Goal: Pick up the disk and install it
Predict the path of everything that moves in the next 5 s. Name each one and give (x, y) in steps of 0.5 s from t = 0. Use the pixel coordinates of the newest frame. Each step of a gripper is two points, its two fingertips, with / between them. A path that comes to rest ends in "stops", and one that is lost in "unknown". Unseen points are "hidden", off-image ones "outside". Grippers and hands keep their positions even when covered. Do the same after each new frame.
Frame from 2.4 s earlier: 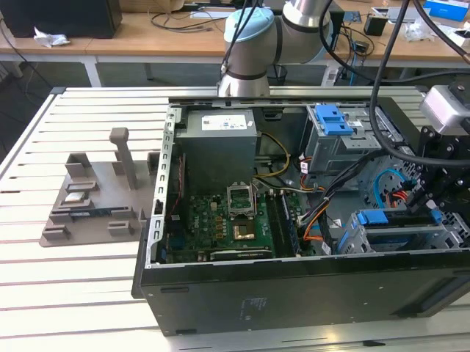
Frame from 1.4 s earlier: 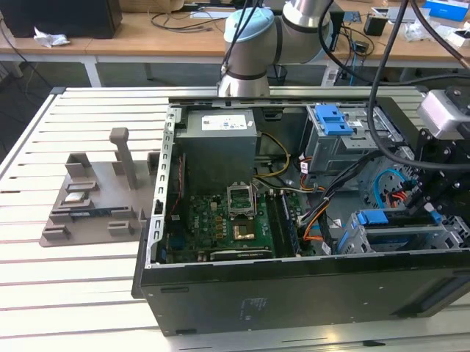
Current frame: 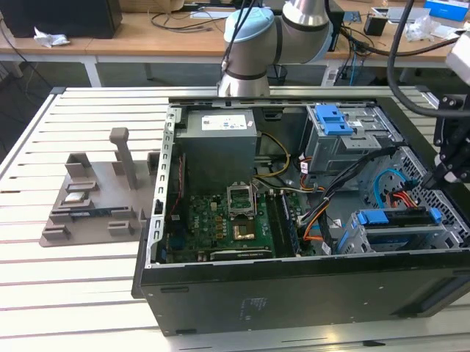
gripper: (429, 184)/(429, 185) (433, 179)/(433, 180) (433, 179)/(433, 180) (430, 175)/(436, 184) (422, 175)/(430, 188) (408, 180)/(415, 193) (410, 185)/(412, 189) (410, 196)/(413, 200) (408, 199)/(410, 203) (407, 201)/(409, 205) (405, 203)/(407, 207)

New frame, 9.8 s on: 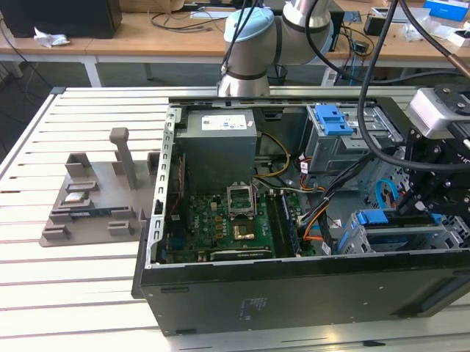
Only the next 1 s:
gripper: (400, 208)/(402, 212) (399, 205)/(404, 213) (414, 188)/(414, 188)

